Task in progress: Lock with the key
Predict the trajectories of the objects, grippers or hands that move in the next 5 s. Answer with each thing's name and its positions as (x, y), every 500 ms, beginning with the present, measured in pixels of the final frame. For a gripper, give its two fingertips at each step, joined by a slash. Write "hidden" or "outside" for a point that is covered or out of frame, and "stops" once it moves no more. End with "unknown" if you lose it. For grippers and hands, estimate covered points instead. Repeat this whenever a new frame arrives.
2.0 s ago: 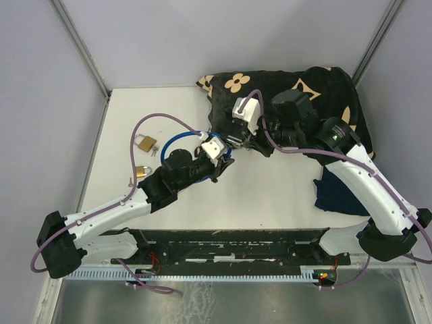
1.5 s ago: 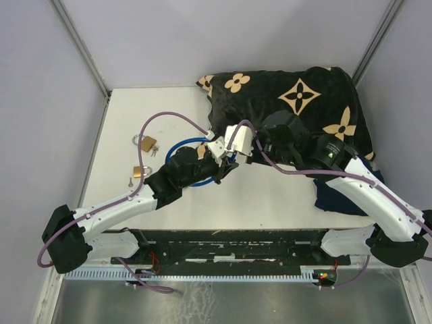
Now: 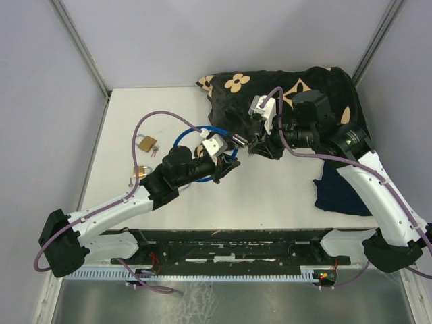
blue cable lock: (207, 154) (206, 157) (208, 156) (209, 157) (209, 157) (207, 157) (205, 156) (203, 155) (199, 148) (199, 142) (200, 139)
robot's left gripper: (239, 161)/(240, 162) (239, 163)/(240, 164) (241, 164)/(241, 165) (240, 166)/(241, 167) (237, 164)/(238, 166) (236, 163)/(237, 164) (235, 163)/(236, 164) (233, 161)/(234, 163) (230, 155)/(231, 156) (230, 150)/(231, 151) (229, 150)/(229, 151)
robot's right gripper: (250, 149)/(251, 145) (252, 148)/(252, 148) (257, 155)/(261, 137) (255, 137)/(263, 125) (240, 140)/(245, 135) (239, 145)/(244, 141) stops

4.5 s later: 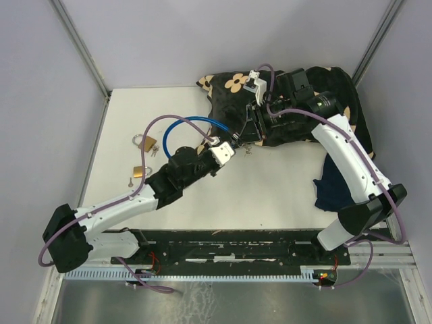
blue cable lock: (199, 141) (200, 138) (201, 141) (202, 144) (203, 148) (202, 150) (199, 151) (195, 145) (193, 146) (195, 152) (196, 145)
cable lock keys: (247, 148) (247, 155) (248, 155) (248, 153) (249, 151) (249, 152) (245, 151) (241, 143) (240, 140) (241, 140) (237, 131)
robot's left gripper: (230, 150)/(231, 151) (229, 151)/(229, 152) (232, 156)/(233, 157) (234, 157)/(234, 158) (234, 158)/(235, 159) (233, 158)/(234, 160) (226, 157)/(227, 158) (226, 147)/(227, 148) (226, 149)/(227, 150) (235, 150)/(235, 151) (231, 146)/(231, 147)
robot's right gripper: (237, 142)/(240, 139) (239, 144)/(241, 142) (242, 142)/(245, 140) (242, 138)/(248, 133) (238, 135)/(244, 128) (236, 140)/(239, 137) (229, 142)/(232, 139) (227, 131)/(229, 128) (226, 133)/(228, 130) (222, 133)/(224, 127) (234, 134)/(239, 125)

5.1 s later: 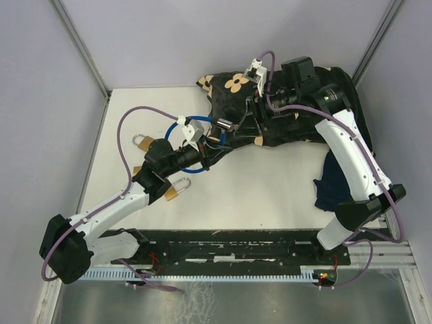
blue cable lock: (196, 144) (196, 145) (197, 147) (196, 145) (191, 140) (188, 135) (188, 130) (189, 126) (191, 127) (195, 128) (201, 130)
cable lock keys: (237, 130) (236, 134) (237, 135) (235, 135) (230, 135) (226, 134) (227, 130) (229, 127) (232, 125) (237, 126) (243, 131)
robot's left gripper: (231, 146)/(231, 147) (231, 146)/(231, 147) (233, 147)/(233, 148) (232, 148)/(233, 149) (227, 144)/(228, 145) (219, 135)/(220, 136) (218, 133)/(219, 134) (220, 133)/(221, 134) (222, 134)/(223, 135) (227, 135)/(227, 136) (231, 139)/(232, 141)
robot's right gripper: (234, 133)/(239, 125) (243, 131)/(246, 123) (237, 130)/(239, 127) (238, 129)/(238, 129) (232, 132)/(232, 132) (226, 129)/(226, 129) (225, 127)/(225, 127) (231, 125)/(231, 125) (235, 124)/(235, 124) (240, 124)/(240, 124) (245, 128)/(245, 128)

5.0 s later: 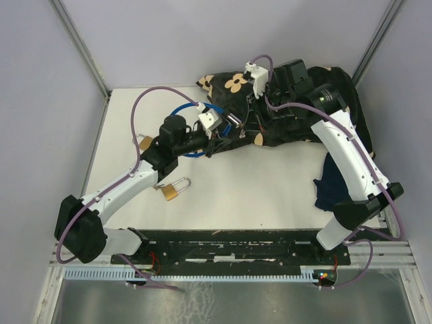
blue cable lock: (201, 130) (204, 134) (201, 129) (197, 126) (190, 130) (186, 150) (177, 152) (172, 143) (176, 140) (179, 137) (181, 135)
cable lock keys: (242, 131) (246, 132) (244, 128) (250, 130) (256, 137) (255, 154) (255, 161) (254, 162) (255, 165) (255, 168) (257, 171)
robot's left gripper: (231, 139)/(231, 140) (234, 142)/(234, 143) (229, 134)/(230, 135) (230, 134)/(230, 136) (221, 128)/(221, 129) (216, 151)/(216, 151) (197, 155)/(198, 155) (197, 138)/(198, 138) (197, 127)/(198, 127) (199, 129)/(200, 128) (193, 127)/(201, 125)
robot's right gripper: (244, 128)/(244, 128) (249, 130)/(249, 130) (250, 124)/(250, 124) (251, 125)/(251, 125) (261, 131)/(261, 131) (260, 161)/(260, 161) (258, 162)/(258, 162) (257, 162)/(257, 162) (259, 163)/(259, 163) (259, 164)/(259, 164) (258, 168)/(262, 167)

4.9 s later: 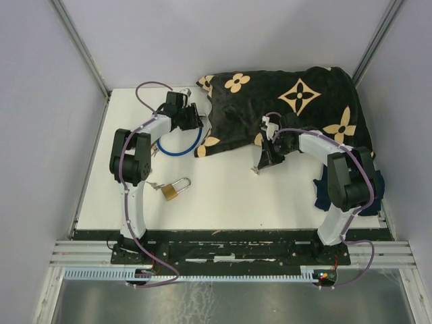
large brass padlock: hidden (144, 142) (144, 142) (144, 142) hidden hidden (223, 161) (224, 161) (226, 163) (229, 165) (237, 162)
robot's left gripper: (197, 127)/(203, 126) (167, 122)/(180, 118) (136, 141)/(151, 129) (139, 151)/(155, 140) (142, 149)/(152, 142) (152, 144)/(165, 139) (208, 159)/(219, 167) (218, 159)/(226, 174) (219, 159)/(226, 174) (219, 159)/(226, 174) (225, 158)/(230, 168)
robot's right gripper: (259, 167)/(260, 167) (258, 162)/(266, 159) (256, 160)/(263, 157) (256, 160)/(263, 157) (256, 158)/(263, 155) (254, 160)/(261, 157) (243, 134)/(251, 129) (232, 147)/(241, 143) (232, 161)/(236, 159) (233, 160)/(233, 160) (242, 158)/(242, 158)

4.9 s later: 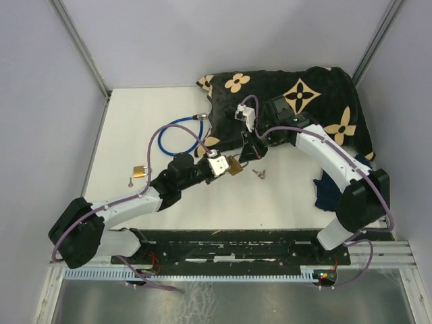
large brass padlock: (236, 164) (244, 153) (243, 156) (242, 160) (243, 165) (244, 168) stops
padlock keys: hidden (229, 163) (229, 166) (229, 169) (230, 174) (231, 176) stops
robot's left gripper: (225, 160)/(229, 166) (212, 150)/(220, 165) (220, 159)/(224, 173) (221, 164)/(225, 178) (218, 166)/(222, 181) (219, 167)/(223, 181) (219, 169)/(223, 181) (221, 171)/(224, 183) (231, 174)/(233, 183) (234, 174)/(234, 178) (234, 174)/(234, 176)
robot's right gripper: (241, 159)/(241, 159) (252, 149)/(252, 149) (252, 155)/(252, 155) (252, 156)/(252, 156) (253, 161)/(253, 161) stops

